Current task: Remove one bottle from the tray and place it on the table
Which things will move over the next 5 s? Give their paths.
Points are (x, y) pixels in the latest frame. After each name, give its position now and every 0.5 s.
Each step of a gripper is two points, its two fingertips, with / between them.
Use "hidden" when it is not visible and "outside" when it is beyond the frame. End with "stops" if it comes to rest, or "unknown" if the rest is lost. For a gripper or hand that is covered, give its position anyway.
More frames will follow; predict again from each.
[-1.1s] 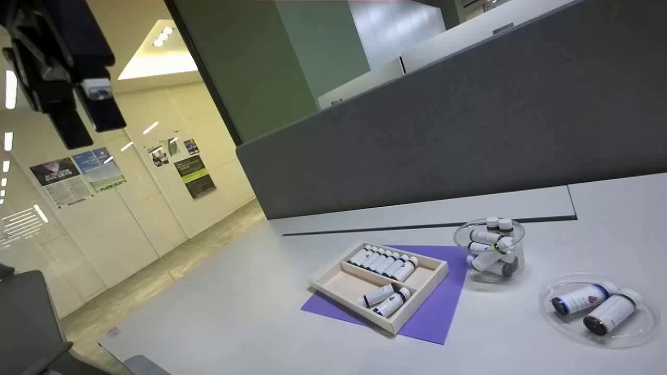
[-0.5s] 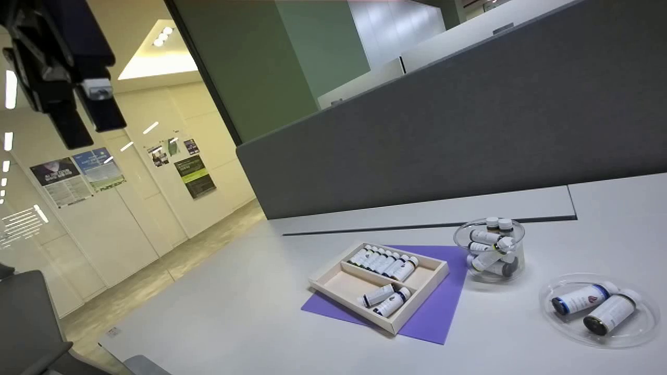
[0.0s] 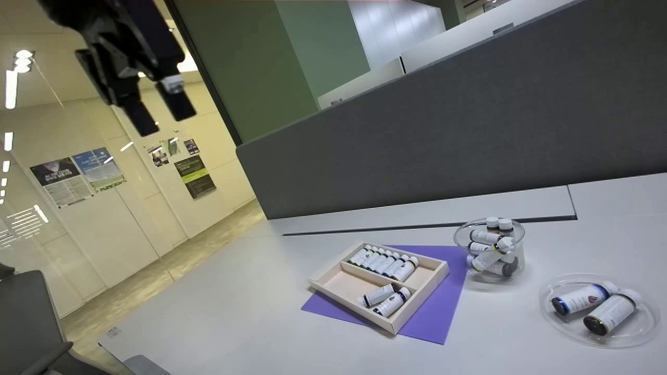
gripper: (185, 115)/(150, 131) (301, 150)/(269, 155) (308, 204)/(285, 200) (306, 208)/(284, 203) (314, 212)/(291, 206) (342, 249)/(319, 237) (362, 284)/(339, 270) (373, 286)/(350, 274) (380, 290)/(358, 278) (381, 298)/(360, 285) (376, 301)/(359, 291)

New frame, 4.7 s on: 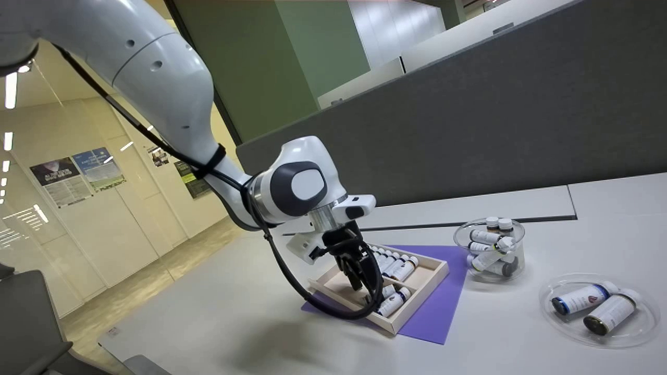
small white bottle with dark cap: (379, 295) (380, 291) (382, 287) (381, 288) (381, 288) (381, 287) (382, 285) (378, 282) (385, 255) (426, 260) (463, 289)
gripper: (379, 300)/(359, 288) (373, 299)/(361, 292) (368, 300)/(363, 297) (370, 296)/(359, 289) (378, 292)/(358, 280) (381, 291)/(364, 281) (379, 290)/(372, 286) (375, 290)/(370, 287) (375, 258)/(371, 255) (423, 259)/(418, 255) (466, 295)/(459, 288)

